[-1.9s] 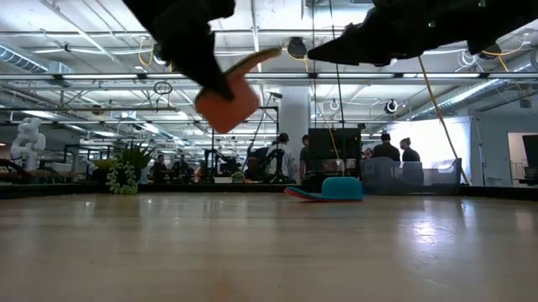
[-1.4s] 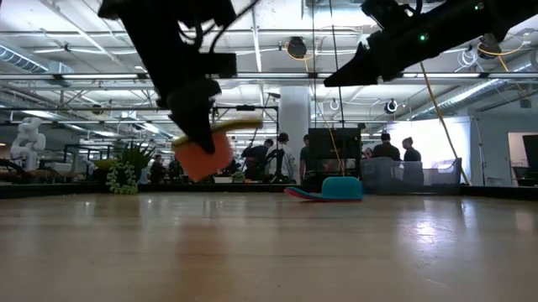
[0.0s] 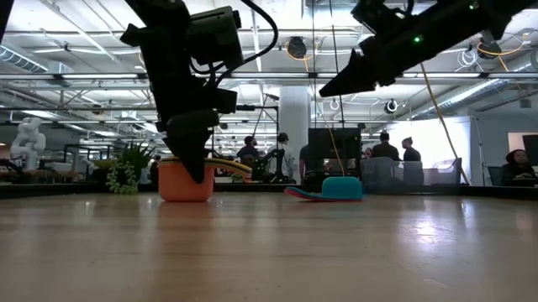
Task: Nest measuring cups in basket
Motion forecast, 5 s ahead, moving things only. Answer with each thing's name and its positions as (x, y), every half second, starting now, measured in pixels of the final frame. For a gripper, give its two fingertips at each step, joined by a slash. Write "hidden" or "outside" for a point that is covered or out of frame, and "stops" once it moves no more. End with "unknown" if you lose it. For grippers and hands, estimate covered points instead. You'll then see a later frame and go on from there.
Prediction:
teal measuring cup: (335, 189) (335, 189) (335, 189) (335, 189) (335, 189) (337, 187) (342, 179) (350, 167) (344, 125) (336, 67) (326, 26)
red measuring cup: (330, 194) (330, 194) (330, 194) (330, 194) (330, 194) (332, 193) (339, 188) (347, 174) (342, 129) (334, 70) (324, 29)
robot's left gripper: (195, 177)/(200, 181) (200, 129)/(205, 129) (206, 112)/(209, 111) (202, 112)/(205, 112) (203, 112)/(206, 112) (203, 112)/(206, 112) (203, 111)/(206, 111) (204, 110)/(207, 110) (210, 104)/(214, 104) (242, 49)/(247, 47) (281, 8)/(291, 14)
robot's right gripper: (321, 93)/(327, 90) (287, 150)/(293, 134) (288, 172)/(295, 154) (290, 202)/(292, 183) (289, 205)/(295, 187) (299, 206)/(302, 196) (302, 203)/(302, 202) (302, 171)/(302, 171) (298, 108)/(298, 108) (303, 21)/(303, 21) outside

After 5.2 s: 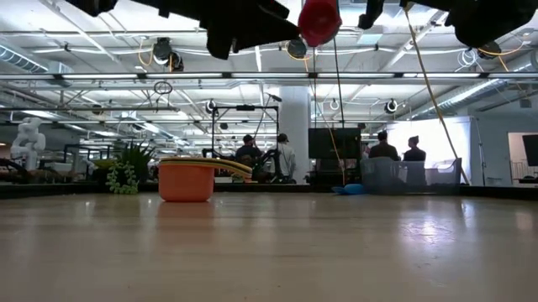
teal measuring cup: (321, 14) (318, 12) (316, 9) (314, 10) (312, 12) (309, 12) (307, 20) (271, 21) (211, 35) (189, 101) (191, 138)
red measuring cup: (319, 17) (318, 13) (316, 9) (315, 8) (314, 8) (312, 8) (308, 14) (272, 15) (213, 28) (192, 96) (195, 132)
robot's left gripper: (287, 13)/(298, 32) outside/(323, 18) outside/(327, 21) (317, 17)/(322, 31) (321, 23)/(329, 40) (323, 23)/(324, 25) (320, 35)/(321, 37) (275, 35)/(275, 37) (197, 45)/(195, 46) (166, 113)/(164, 114) (170, 146)/(166, 147)

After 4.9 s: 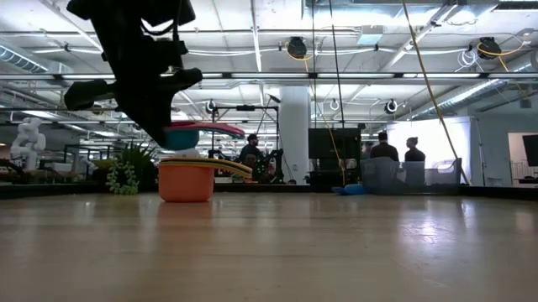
teal measuring cup: (190, 137) (196, 141) (200, 146) (198, 154) (194, 163) stops
red measuring cup: (194, 131) (199, 136) (203, 142) (201, 150) (197, 159) stops
robot's left gripper: (168, 144)/(165, 146) (177, 147)/(174, 148) (180, 155)/(176, 156) (183, 158)/(173, 161) (191, 131)/(173, 137) (193, 97)/(189, 95) (205, 90)/(206, 88) (178, 109)/(172, 104) (173, 140)/(161, 135) (184, 175)/(178, 175) (189, 180)/(184, 181)
robot's right gripper: outside outside outside outside outside outside (302, 53)/(317, 52) (263, 125)/(274, 125) (247, 146)/(255, 144) (246, 166)/(254, 162) (241, 167)/(249, 164)

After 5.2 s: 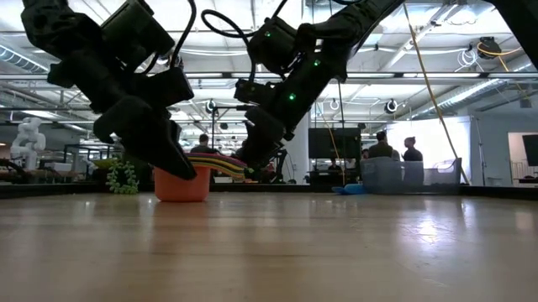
blue measuring cup: (351, 190) (351, 190) (351, 190) (351, 190) (351, 190) (351, 190) hidden hidden (337, 180) (322, 143) (296, 81)
robot's left gripper: (194, 178)/(191, 179) (202, 172)/(199, 172) (204, 170)/(201, 170) (204, 168)/(200, 167) (194, 158)/(186, 156) (190, 155)/(182, 154) (191, 155)/(182, 154) (197, 149)/(189, 148) (199, 146)/(192, 145) (225, 104)/(219, 103) (233, 42)/(233, 44)
robot's right gripper: (241, 167)/(248, 164) (238, 166)/(245, 164) (236, 165)/(243, 165) (269, 145)/(276, 139) (319, 170)/(319, 155) (338, 192)/(336, 173) (340, 193)/(341, 178) (339, 194)/(341, 185) (335, 188)/(335, 188) (314, 122)/(314, 122) (301, 55)/(301, 55)

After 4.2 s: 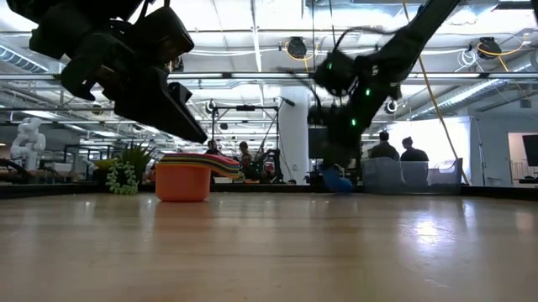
blue measuring cup: (337, 180) (312, 118) (286, 56) (259, 21) (229, 24) (211, 28) (210, 34) (211, 42) (207, 50) (203, 58) (197, 76)
robot's left gripper: (205, 141)/(198, 140) (229, 65)/(226, 63) (234, 42)/(236, 43) (226, 28)/(231, 33) outside/(231, 5) (217, 17)/(228, 34) (219, 30)/(227, 50) (226, 38)/(231, 52) (226, 39)/(231, 51) (224, 43)/(228, 54) (228, 69)/(224, 78)
robot's right gripper: (324, 168)/(324, 168) (310, 95)/(310, 95) (293, 19)/(293, 19) outside outside outside (245, 6)/(245, 6) (245, 9)/(245, 9) (243, 12)/(243, 12) (244, 11)/(244, 14) (281, 2)/(285, 14)

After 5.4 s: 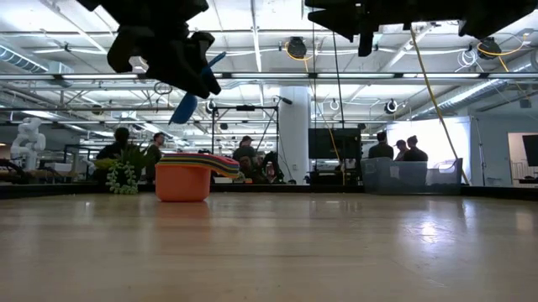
blue measuring cup: (192, 95) (171, 135) (80, 190) (66, 198) (58, 202) (59, 202) (61, 202) (86, 168) (134, 99) hidden hidden
robot's left gripper: (219, 94)/(209, 98) (206, 129)/(206, 129) (220, 114)/(219, 114) (109, 125)/(104, 125) outside outside outside outside (110, 33)/(109, 33) outside outside
robot's right gripper: (305, 1)/(308, 13) (306, 0)/(309, 13) (303, 14)/(306, 26) (303, 30)/(306, 41) (303, 29)/(306, 39) (303, 27)/(306, 38) (303, 27)/(306, 38) (303, 27)/(306, 38) (303, 7)/(305, 21) outside outside

